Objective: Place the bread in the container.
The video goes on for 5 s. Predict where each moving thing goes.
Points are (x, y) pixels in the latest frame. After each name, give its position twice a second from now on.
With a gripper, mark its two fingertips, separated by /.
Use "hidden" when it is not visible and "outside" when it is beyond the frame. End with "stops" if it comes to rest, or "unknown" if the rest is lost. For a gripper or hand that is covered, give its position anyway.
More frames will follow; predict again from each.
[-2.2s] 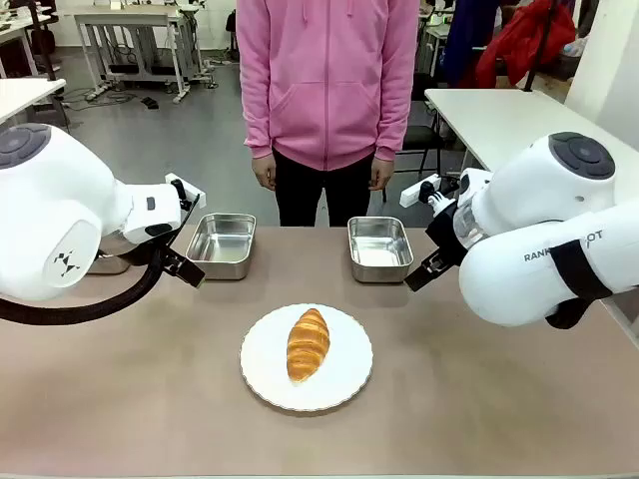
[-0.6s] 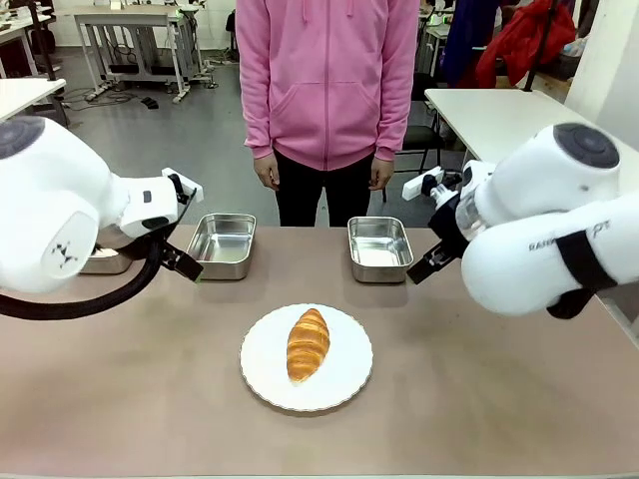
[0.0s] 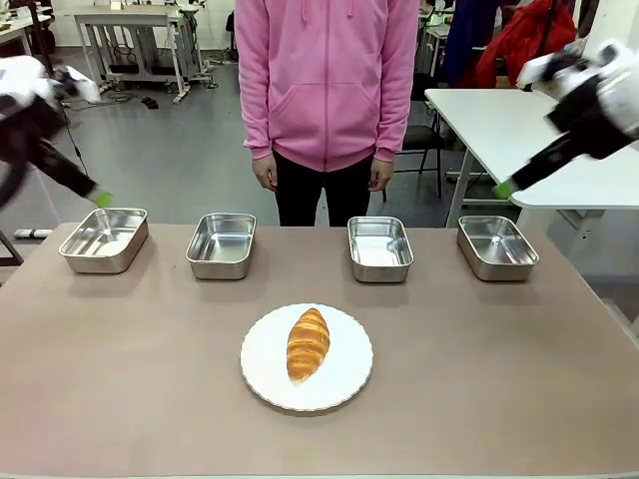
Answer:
robot's left gripper: (108, 206)/(86, 184) (55, 201)/(48, 175) (57, 197)/(49, 172) (44, 176)/(43, 156) (29, 154)/(31, 137) (35, 144)/(37, 130) (36, 140)/(36, 127) (36, 142)/(33, 130) (39, 142)/(34, 131) stops
robot's right gripper: (532, 173)/(505, 191) (559, 167)/(542, 185) (566, 166)/(548, 185) (597, 138)/(581, 153) (617, 122)/(605, 133) (623, 116)/(611, 126) stops

